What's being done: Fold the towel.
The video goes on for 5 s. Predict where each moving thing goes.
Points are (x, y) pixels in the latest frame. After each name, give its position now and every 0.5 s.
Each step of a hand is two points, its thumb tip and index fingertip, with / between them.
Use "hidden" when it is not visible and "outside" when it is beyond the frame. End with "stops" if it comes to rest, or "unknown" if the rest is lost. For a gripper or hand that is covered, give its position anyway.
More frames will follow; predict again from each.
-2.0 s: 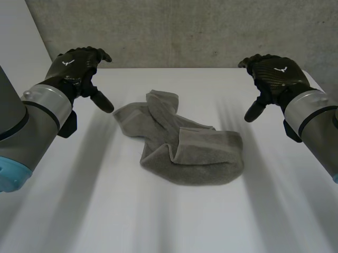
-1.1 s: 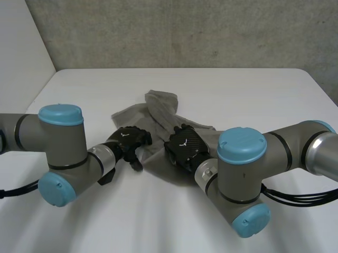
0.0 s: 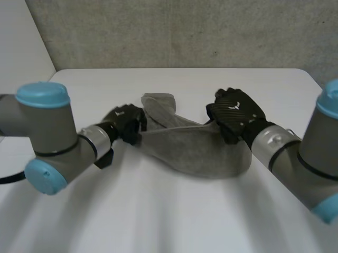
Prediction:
gray towel: (189, 140) (186, 60) (192, 123) (193, 120) (188, 102) (183, 83) (180, 82) (182, 137) (185, 148) stops
left hand: (137, 141)/(144, 129) outside (139, 163)/(156, 123) (158, 145)/(177, 107) (139, 110)/(154, 82) (120, 75)/(130, 58) (108, 66)/(115, 56) (120, 146)/(130, 133) (118, 170)/(133, 147) (129, 179)/(141, 154) (129, 176)/(140, 152)
right hand: (222, 132)/(211, 118) outside (236, 135)/(224, 119) (235, 136)/(223, 121) (241, 92)/(231, 78) (248, 48)/(239, 35) (252, 38)/(245, 24) (252, 140)/(240, 123) (252, 156)/(242, 140) (268, 154)/(260, 140) (274, 158)/(265, 145)

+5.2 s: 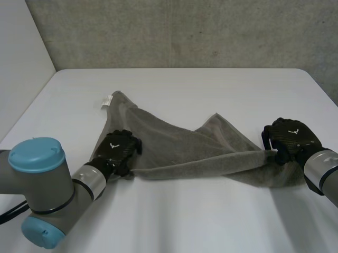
gray towel: (184, 149) (184, 150) (183, 151) (183, 151) (184, 145) (166, 111) (170, 68) (174, 88) (176, 125) (178, 131) (180, 129)
left hand: (128, 174)/(139, 152) (111, 168)/(119, 151) (93, 161)/(98, 149) (86, 159)/(90, 149) (83, 143)/(90, 131) (76, 85)/(80, 73) (75, 53)/(82, 39) (72, 83)/(80, 70) (67, 126)/(76, 114) (78, 126)/(86, 115) (92, 117)/(100, 104)
right hand: (277, 159)/(267, 148) (280, 167)/(270, 155) (283, 175)/(273, 161) (284, 176)/(274, 161) (289, 140)/(278, 125) (275, 68)/(265, 48) (287, 50)/(277, 30) (294, 86)/(285, 70) (299, 131)/(290, 119) (290, 130)/(281, 118) (277, 119)/(269, 105)

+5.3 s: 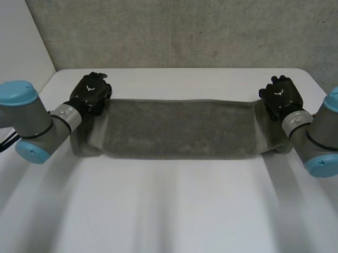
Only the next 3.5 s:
gray towel: (181, 129) (181, 128) (181, 132) (185, 132) (205, 135) (216, 137) (195, 139) (194, 140)
left hand: (100, 111)/(108, 98) (102, 110)/(111, 92) (97, 112)/(111, 70) (103, 155)/(117, 110) (103, 155)/(116, 110) (102, 155)/(115, 110) (104, 154)/(118, 108) (116, 151)/(132, 105)
right hand: (269, 112)/(262, 97) (269, 107)/(261, 86) (283, 106)/(272, 63) (291, 152)/(283, 120) (317, 133)/(313, 113) (301, 119)/(298, 107) (164, 121)/(153, 104) (202, 125)/(183, 85)

